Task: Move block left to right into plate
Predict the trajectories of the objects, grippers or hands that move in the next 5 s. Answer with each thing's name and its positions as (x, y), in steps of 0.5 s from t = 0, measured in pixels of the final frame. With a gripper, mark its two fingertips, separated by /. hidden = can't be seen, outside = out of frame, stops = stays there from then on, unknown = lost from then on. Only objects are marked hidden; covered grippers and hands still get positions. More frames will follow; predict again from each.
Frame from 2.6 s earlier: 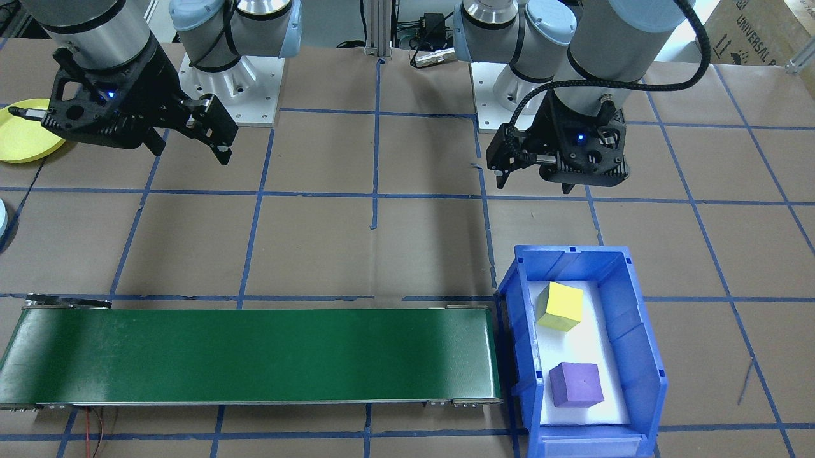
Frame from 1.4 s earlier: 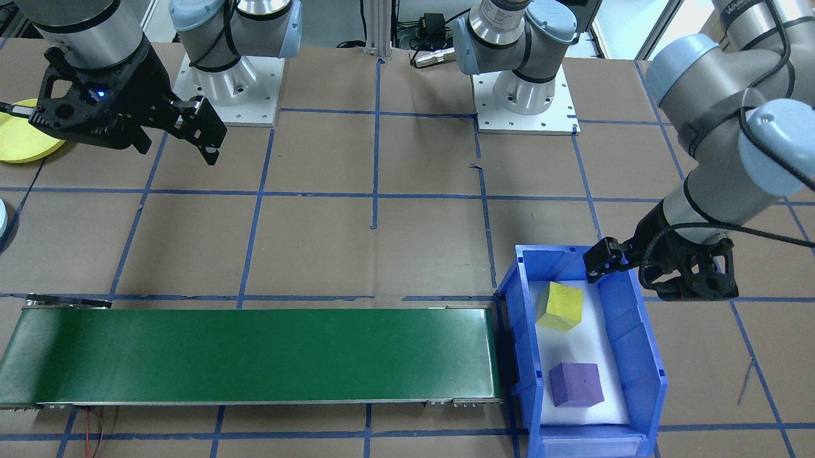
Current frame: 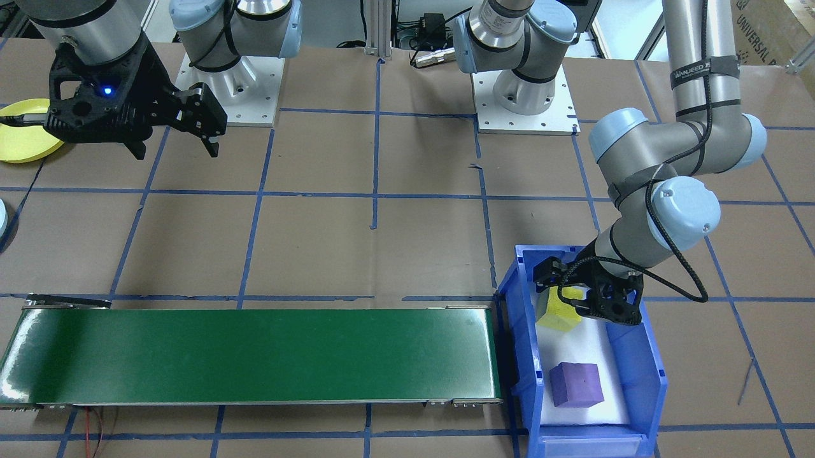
yellow block: (560, 307) (556, 297) (551, 287) (536, 287) (468, 336) (456, 353) (439, 352) (420, 351) (400, 351) (380, 351) (360, 351)
right gripper: (540, 305)/(586, 313) (535, 290)/(584, 295) (531, 274)/(581, 278) (517, 269)/(568, 273) (452, 322)/(499, 331) (438, 339)/(483, 351) (442, 331)/(500, 343) (497, 337)/(562, 346) (565, 348)/(632, 354) (560, 360)/(623, 368) (555, 372)/(613, 381)

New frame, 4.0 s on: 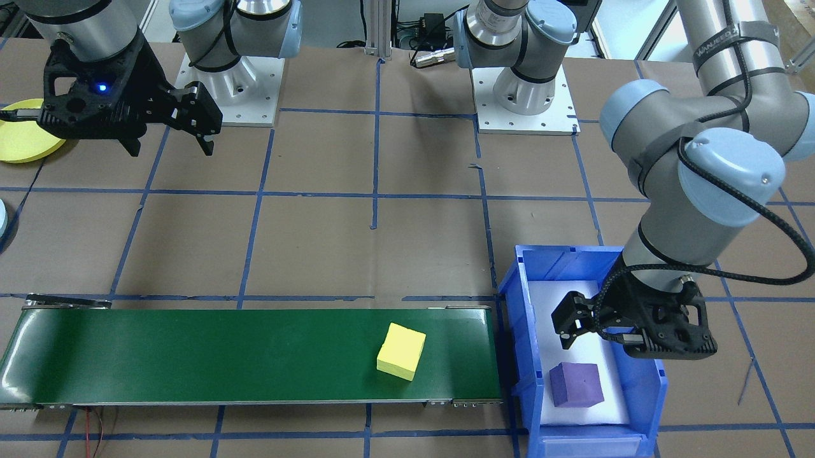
yellow block: (401, 351) (381, 351) (361, 351) (341, 351) (321, 352) (300, 352) (280, 352) (259, 352) (237, 352) (215, 352) (192, 352)
purple block: (576, 384) (576, 384) (576, 384) (576, 384) (547, 369) (515, 352) (486, 340) (466, 340) (444, 339) (421, 338) (400, 339)
left gripper: (209, 155)/(134, 156) (209, 155)/(134, 156) (209, 155)/(135, 156) (209, 155)/(135, 156) (167, 173)/(96, 170) (120, 194)/(51, 185) (79, 225)/(17, 215) (53, 281)/(7, 275) (53, 308)/(6, 305) (69, 316)/(12, 317) (78, 331)/(23, 324)
right gripper: (565, 347)/(633, 354) (560, 360)/(623, 367) (556, 372)/(613, 381) (551, 384)/(604, 394) (524, 367)/(574, 375) (493, 345)/(542, 352) (466, 331)/(513, 337) (447, 334)/(492, 341) (466, 298)/(522, 304) (511, 239)/(583, 241) (516, 218)/(588, 219)

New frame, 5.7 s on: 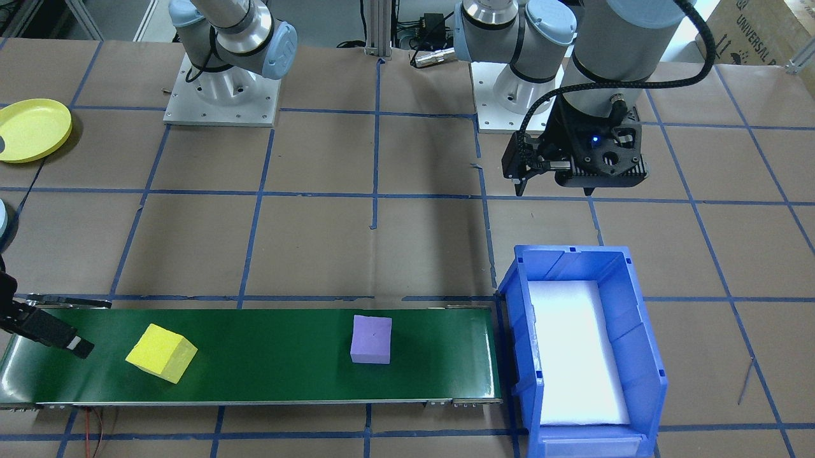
yellow block: (160, 352) (139, 353) (117, 353) (80, 336) (43, 318) (7, 301) hidden hidden hidden (39, 116) (39, 116)
purple block: (371, 340) (349, 340) (328, 340) (307, 340) (287, 340) (266, 341) (244, 341) (223, 341) (202, 341) (180, 341) (159, 341)
left gripper: (89, 352)/(38, 332) (105, 352)/(63, 334) (119, 352)/(86, 336) (83, 333)/(59, 319) (48, 314)/(31, 301) (12, 295)/(3, 284) outside outside outside (25, 111)/(8, 100) outside

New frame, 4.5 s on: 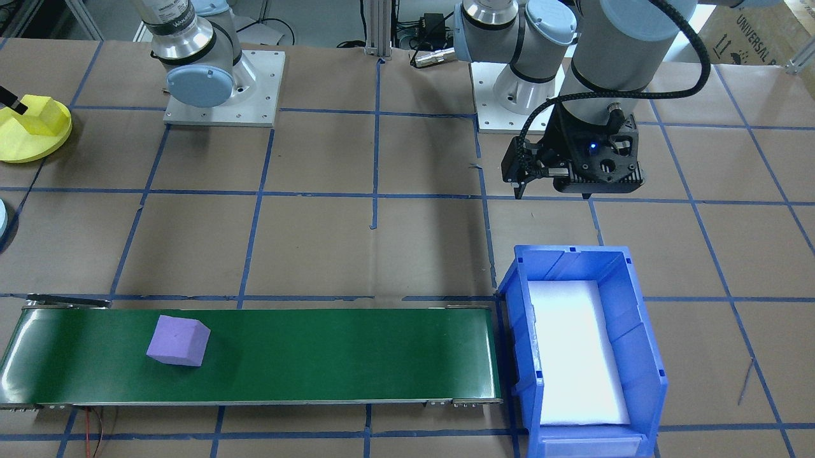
purple block: (178, 341) (157, 341) (136, 341) (114, 341) (93, 341) (73, 341) (60, 341) hidden hidden hidden hidden
left gripper: (25, 111)/(8, 100) outside outside outside (50, 329)/(16, 314) (68, 343)/(32, 326) (80, 354)/(43, 333) outside outside outside outside

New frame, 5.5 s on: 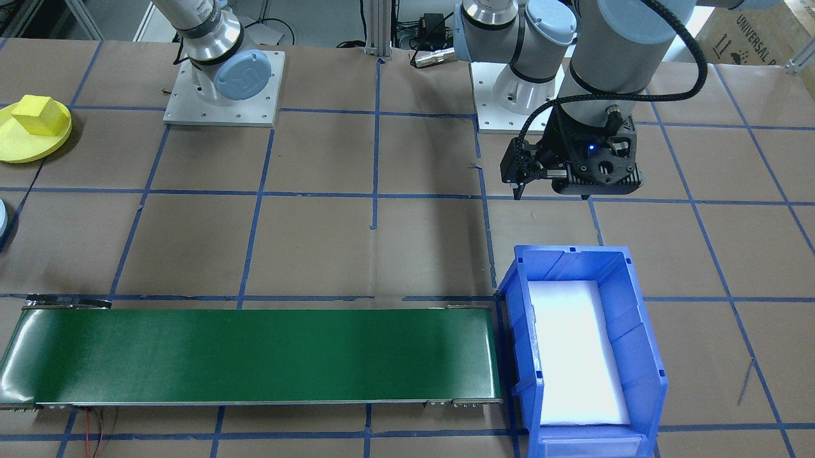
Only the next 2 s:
left gripper: outside outside (136, 180)/(65, 173) (174, 164)/(102, 158) (211, 149)/(139, 142)

